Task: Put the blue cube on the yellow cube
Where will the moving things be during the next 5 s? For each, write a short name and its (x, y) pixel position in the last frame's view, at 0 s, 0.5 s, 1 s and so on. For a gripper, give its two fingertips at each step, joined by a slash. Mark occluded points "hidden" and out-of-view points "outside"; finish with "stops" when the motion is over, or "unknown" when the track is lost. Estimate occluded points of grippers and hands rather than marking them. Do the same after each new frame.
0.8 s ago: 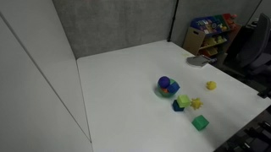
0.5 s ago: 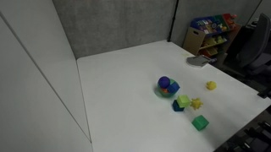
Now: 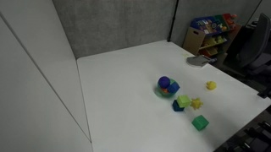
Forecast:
gripper: outside (250, 33)/(241, 40) (213, 43)/(205, 48) (194, 58)/(186, 64) (192, 59)/(184, 64) (186, 70)/(179, 76) (180, 79)/(173, 85) (176, 80)/(169, 86) (175, 83)/(168, 87) (173, 83)/(169, 86) (172, 74)/(167, 77)

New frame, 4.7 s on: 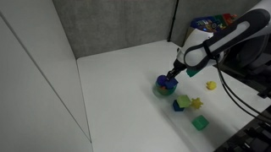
blue cube: (171, 83) (175, 84) (180, 85) (191, 90) (193, 93) (190, 94) (188, 96) stops
gripper: (172, 79)/(168, 82) (173, 74)/(168, 77) (180, 81)/(176, 84) (189, 85)/(186, 90) (190, 88)/(188, 94) (187, 89)/(186, 95) (185, 90)/(184, 97) (184, 84)/(183, 95) (190, 73)/(186, 82) (206, 66)/(199, 73) (227, 61)/(218, 68)

